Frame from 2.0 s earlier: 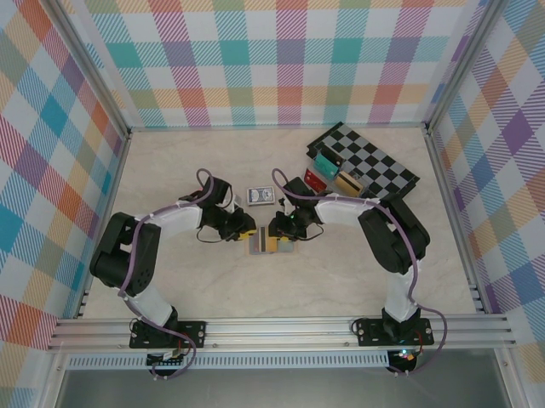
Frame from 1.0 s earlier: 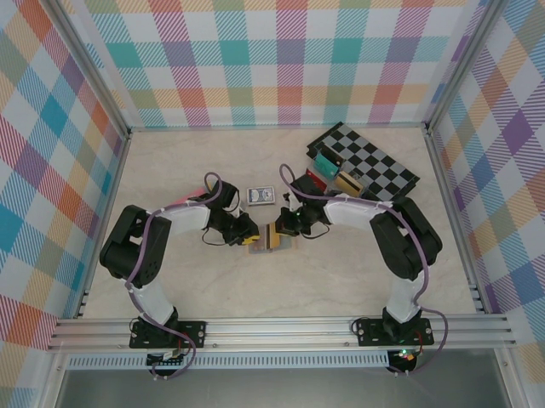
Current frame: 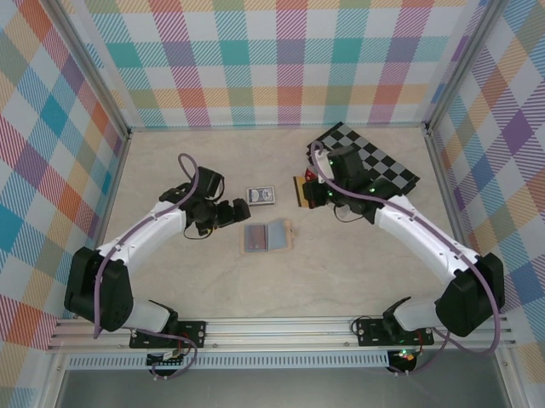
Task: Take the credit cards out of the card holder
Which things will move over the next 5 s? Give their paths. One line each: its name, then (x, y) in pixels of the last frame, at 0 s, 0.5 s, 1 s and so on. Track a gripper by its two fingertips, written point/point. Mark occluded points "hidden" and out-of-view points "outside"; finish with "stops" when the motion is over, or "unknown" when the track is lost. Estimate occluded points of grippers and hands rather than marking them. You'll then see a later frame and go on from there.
gold card with black stripe: (303, 191) (331, 185) (348, 184) stops
robot's left gripper: (216, 218)/(243, 225) (198, 217)/(227, 227) (197, 219)/(226, 229) (197, 221)/(226, 231) (198, 222)/(226, 232) (199, 223)/(227, 233) (202, 224)/(230, 233) (223, 226)/(246, 231) (230, 231)/(246, 232) (218, 234)/(237, 235) (223, 236)/(237, 236)
robot's right gripper: (307, 183)/(307, 183) (343, 173)/(343, 173) (353, 168)/(353, 168) (353, 171)/(353, 171) (353, 174)/(353, 174) (355, 176)/(356, 174) (347, 166)/(356, 160) (327, 182)/(342, 183) (272, 223)/(284, 224) (258, 234)/(276, 231) (263, 236)/(277, 233)

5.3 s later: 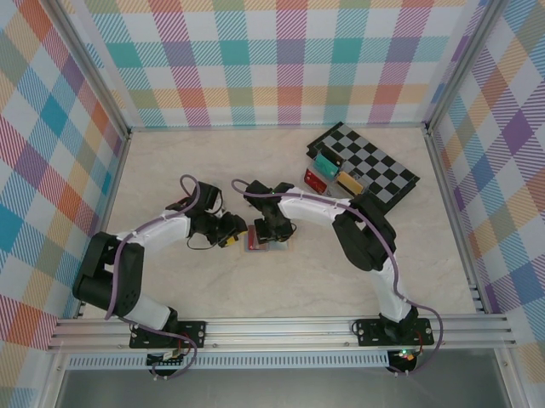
robot's left gripper: (235, 236)/(244, 235) (246, 236)/(253, 236) (252, 237)/(260, 236) (257, 234)/(263, 233) (267, 235)/(273, 235) (278, 236)/(288, 235) (267, 229)/(276, 229) (244, 232)/(249, 232) (250, 232)/(253, 232) stops
robot's right gripper: (265, 236)/(276, 234) (268, 236)/(274, 235) (268, 235)/(274, 235) (268, 234)/(278, 234) (281, 212)/(294, 213) (289, 212)/(301, 213) (282, 213)/(292, 214) (268, 224)/(274, 225) (269, 227)/(274, 228) stops

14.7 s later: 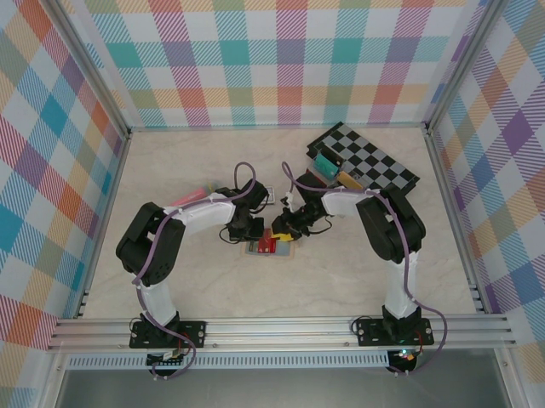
red credit card: (267, 241) (274, 236) (282, 220) (280, 205) (274, 195) (271, 188) (271, 184) (285, 180) (302, 178) (314, 180) (314, 181)
robot's left gripper: (249, 242)/(249, 242) (248, 241)/(250, 242) (243, 232)/(255, 239) (243, 202)/(261, 205) (264, 191)/(268, 192) (267, 184)/(267, 184) (263, 182)/(263, 182) (237, 209)/(259, 206) (219, 216)/(246, 218) (215, 218)/(242, 222) (218, 219)/(245, 222)
robot's right gripper: (272, 233)/(277, 235) (280, 232)/(280, 232) (291, 211)/(291, 211) (289, 197)/(289, 197) (283, 186)/(283, 186) (279, 185)/(282, 189) (276, 185)/(276, 185) (293, 180)/(293, 180) (316, 181)/(316, 181) (322, 178)/(322, 178) (327, 178)/(327, 178)

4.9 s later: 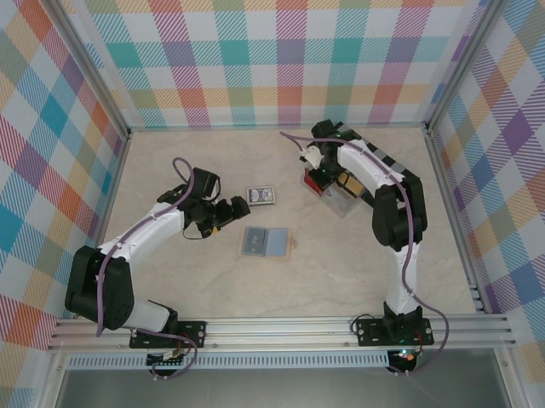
robot's left gripper: (218, 219)/(244, 223) (220, 219)/(246, 222) (220, 219)/(246, 222) (223, 227)/(246, 230) (232, 237)/(247, 239) (239, 241)/(251, 243) (244, 242)/(252, 242) (247, 242)/(252, 243) (249, 243)/(254, 244) (252, 243)/(255, 243) (249, 238)/(254, 239)
robot's right gripper: (325, 178)/(325, 178) (326, 179)/(327, 178) (319, 176)/(325, 171) (303, 186)/(318, 186) (269, 225)/(282, 228) (270, 231)/(283, 233) (271, 230)/(283, 232) (273, 230)/(282, 232) (274, 230)/(282, 231) (268, 231)/(282, 232) (273, 231)/(283, 232)

